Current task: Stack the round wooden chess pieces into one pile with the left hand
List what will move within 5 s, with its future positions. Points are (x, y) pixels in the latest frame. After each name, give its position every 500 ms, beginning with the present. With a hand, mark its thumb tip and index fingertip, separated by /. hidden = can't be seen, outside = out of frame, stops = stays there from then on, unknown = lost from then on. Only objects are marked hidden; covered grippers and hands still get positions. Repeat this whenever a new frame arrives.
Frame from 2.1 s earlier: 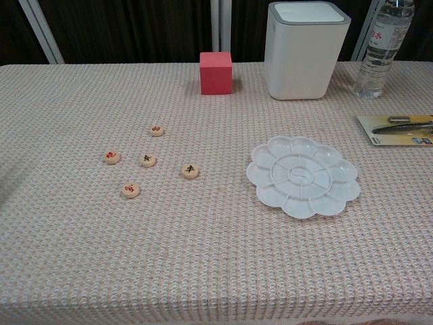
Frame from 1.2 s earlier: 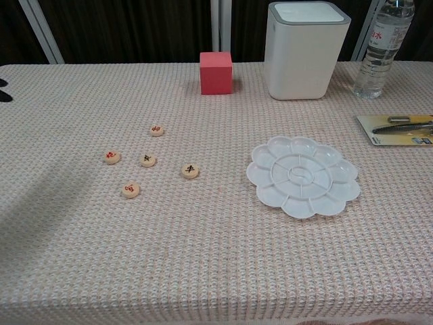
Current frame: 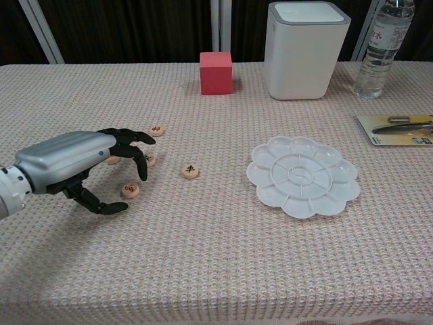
wooden chess piece with red character: (131, 190) (129, 190) (131, 184) (121, 160) (115, 155) (111, 153) stops
left robot hand: (128, 206)/(144, 180) (129, 200)/(139, 185) (131, 193)/(140, 179) (122, 170)/(130, 157) (115, 163)/(123, 151) (112, 161)/(119, 149) (110, 162)/(117, 150) (112, 158)/(123, 144) (136, 162)/(147, 147) (142, 167)/(153, 151) (143, 170)/(151, 155)

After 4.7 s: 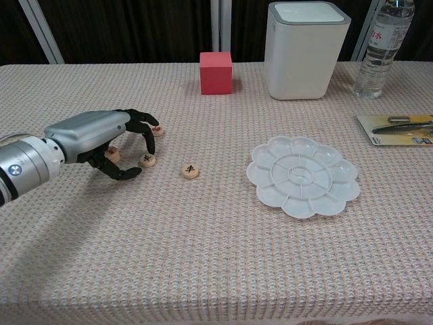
wooden chess piece with black character: (148, 160) (147, 162) (146, 160) (138, 147) (114, 145) (110, 148) (110, 149) (110, 148) hidden hidden hidden
left robot hand: (141, 170)/(152, 154) (143, 170)/(151, 156) (145, 168)/(151, 154) (137, 154)/(143, 141) (112, 153)/(119, 139) (109, 156)/(115, 142) (107, 155)/(115, 142) (111, 152)/(122, 136) (146, 169)/(160, 150) (176, 183)/(190, 161) (187, 185)/(200, 164)

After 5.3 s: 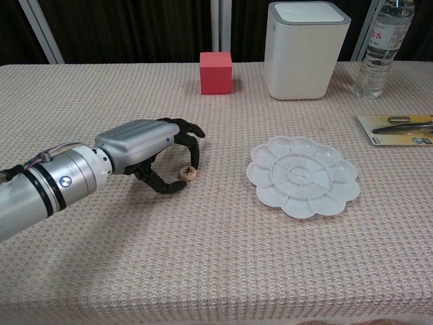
wooden chess piece with black character: (187, 173) (183, 173) (147, 139) (116, 137) (109, 140) stops
left robot hand: (186, 183)/(194, 168) (182, 181)/(188, 167) (147, 149)/(154, 134) (116, 145)/(122, 131) (109, 149)/(116, 135) (109, 151)/(117, 136) (119, 144)/(132, 124) (151, 130)/(162, 112) (154, 137)/(160, 123) (154, 137)/(158, 125) (154, 136)/(157, 125)

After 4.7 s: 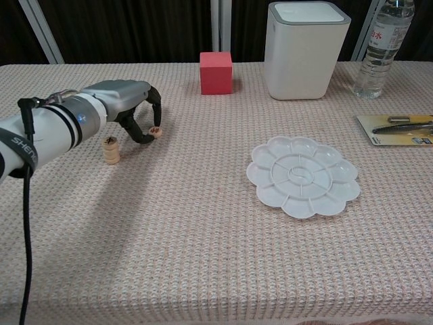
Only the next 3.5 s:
wooden chess piece with red character: (155, 132) (155, 130) (149, 112) (99, 127) (102, 133) (105, 138) stops
left robot hand: (154, 137)/(157, 126) (154, 135)/(157, 124) (147, 119)/(151, 106) (95, 134)/(101, 119) (100, 140)/(104, 126) (102, 144)/(107, 131) (103, 146)/(111, 130) (104, 146)/(115, 127)

